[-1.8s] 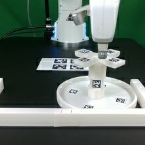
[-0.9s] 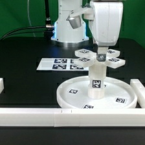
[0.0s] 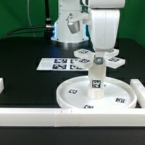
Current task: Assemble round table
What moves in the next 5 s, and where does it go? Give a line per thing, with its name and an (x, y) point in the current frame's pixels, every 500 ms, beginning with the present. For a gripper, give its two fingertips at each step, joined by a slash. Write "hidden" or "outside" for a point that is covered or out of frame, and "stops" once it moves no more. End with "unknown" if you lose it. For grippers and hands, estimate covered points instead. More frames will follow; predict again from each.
gripper: (99, 63)/(96, 56) (97, 62)/(98, 56) (92, 62)/(102, 57) (90, 61)/(106, 59) (89, 60)/(108, 60) (89, 59)/(108, 60) (91, 58)/(105, 61) (95, 57)/(102, 62) (92, 52)/(106, 58) (96, 44)/(112, 48) (90, 47)/(116, 48)

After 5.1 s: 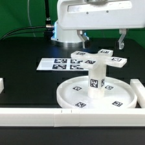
gripper: (90, 48)/(117, 48) (88, 50)/(116, 47) (88, 53)/(112, 47) (91, 54)/(106, 47) (95, 55)/(100, 48) (98, 55)/(93, 48) (103, 56)/(92, 50) (102, 61)/(91, 53) (102, 64)/(92, 56) (99, 63)/(93, 57) (96, 63)/(96, 57)

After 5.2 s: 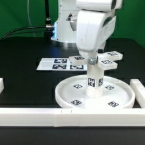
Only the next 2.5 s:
gripper: (95, 63)/(98, 57) (91, 62)/(101, 58) (89, 61)/(106, 59) (88, 60)/(107, 60) (89, 59)/(106, 61) (89, 58)/(108, 62)

